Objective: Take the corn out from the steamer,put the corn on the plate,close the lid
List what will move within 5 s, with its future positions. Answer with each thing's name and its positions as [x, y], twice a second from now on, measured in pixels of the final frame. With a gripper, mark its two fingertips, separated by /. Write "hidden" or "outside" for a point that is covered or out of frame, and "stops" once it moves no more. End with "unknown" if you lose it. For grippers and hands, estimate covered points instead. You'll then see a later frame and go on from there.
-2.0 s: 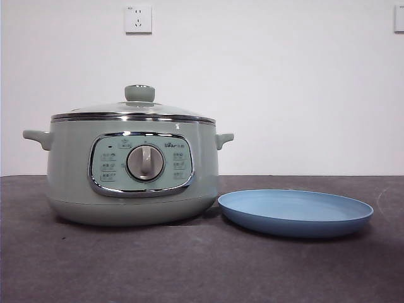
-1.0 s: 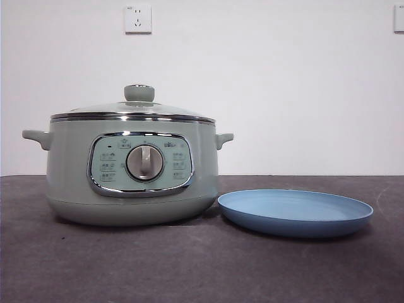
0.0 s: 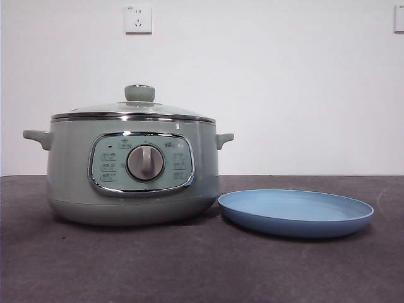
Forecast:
glass steamer lid with knob: [133, 109] [133, 109] [133, 109] [133, 109] [133, 109] [133, 109] [133, 109] [133, 109] [133, 109] [132, 109] [133, 94]
left gripper: outside outside outside outside outside [90, 31]/[119, 7] [125, 79]/[163, 70] [130, 103]/[168, 103] [131, 102]/[163, 103] [132, 100]/[160, 101] [131, 83]/[160, 84]

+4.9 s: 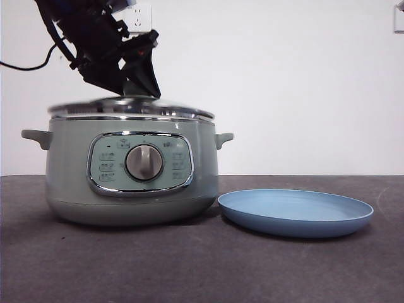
glass steamer lid with knob: [131, 105] [136, 68] hidden hidden hidden hidden hidden hidden hidden hidden hidden
yellow corn cob: hidden hidden hidden hidden hidden hidden hidden hidden [186, 32] [239, 60] [293, 153]
left gripper: [131, 96]/[159, 97] [133, 52]/[162, 52] outside outside outside outside outside outside outside outside outside
right gripper: outside outside [287, 0]/[316, 34] [225, 0]/[266, 39] [147, 42]/[198, 72] [115, 129]/[168, 146] [109, 166]/[162, 180] [118, 171]/[147, 179] [149, 82]/[176, 83] [217, 64]/[244, 58] [268, 152]/[292, 144]

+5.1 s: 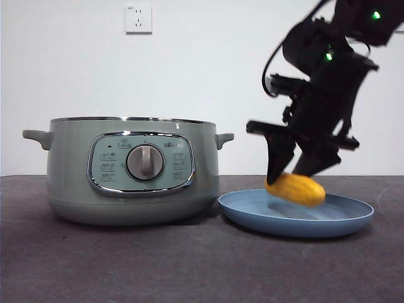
glass steamer lid with knob: hidden hidden hidden [105, 29] [135, 71] [141, 98] [137, 107] [133, 109] stops
yellow corn cob: [295, 189] [296, 206] stops
left gripper: outside outside outside [103, 10]/[131, 5] [131, 56]/[160, 53] [138, 88]/[167, 87] [136, 98]/[165, 98] [133, 100]/[160, 101] [131, 98]/[160, 98] [122, 83]/[159, 78] outside
right gripper: [270, 184]/[293, 177] [271, 198]/[296, 191] [270, 122]/[325, 132] [350, 0]/[377, 9] outside outside outside outside outside outside outside

